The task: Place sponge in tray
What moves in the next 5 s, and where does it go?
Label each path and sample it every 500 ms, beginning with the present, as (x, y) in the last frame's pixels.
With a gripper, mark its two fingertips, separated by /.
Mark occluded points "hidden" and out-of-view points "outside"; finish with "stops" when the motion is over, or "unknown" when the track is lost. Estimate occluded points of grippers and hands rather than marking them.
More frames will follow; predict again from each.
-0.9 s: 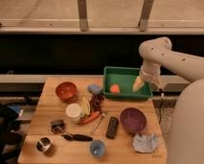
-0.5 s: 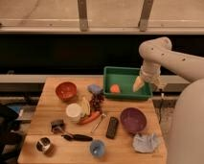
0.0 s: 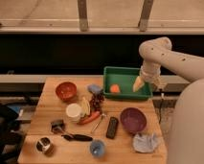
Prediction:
robot's right gripper: (137, 90)/(159, 87) (137, 90)/(159, 87) (137, 90)/(159, 87) (133, 88)/(154, 83) (113, 87)/(130, 76) (103, 85)/(118, 71) (101, 85)/(114, 72) (89, 86)/(100, 73) (89, 88)/(99, 75) (90, 87)/(100, 75) (89, 90)/(98, 79)

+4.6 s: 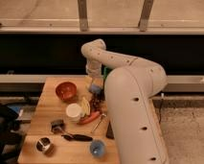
blue-gray sponge: (95, 89) (95, 89) (95, 90) (95, 90) (95, 89) (95, 86) (99, 75) (119, 73) (137, 77) (138, 78) (131, 80)
robot's right gripper: (90, 87)/(100, 75) (88, 91)/(98, 80) (89, 94)/(98, 84) (90, 95)/(99, 87) (92, 92)/(95, 89) (93, 85)/(93, 85) (98, 76)/(99, 75) (118, 73)/(119, 72) (137, 76)/(138, 75) (139, 78)/(141, 78) (121, 77)/(131, 74)

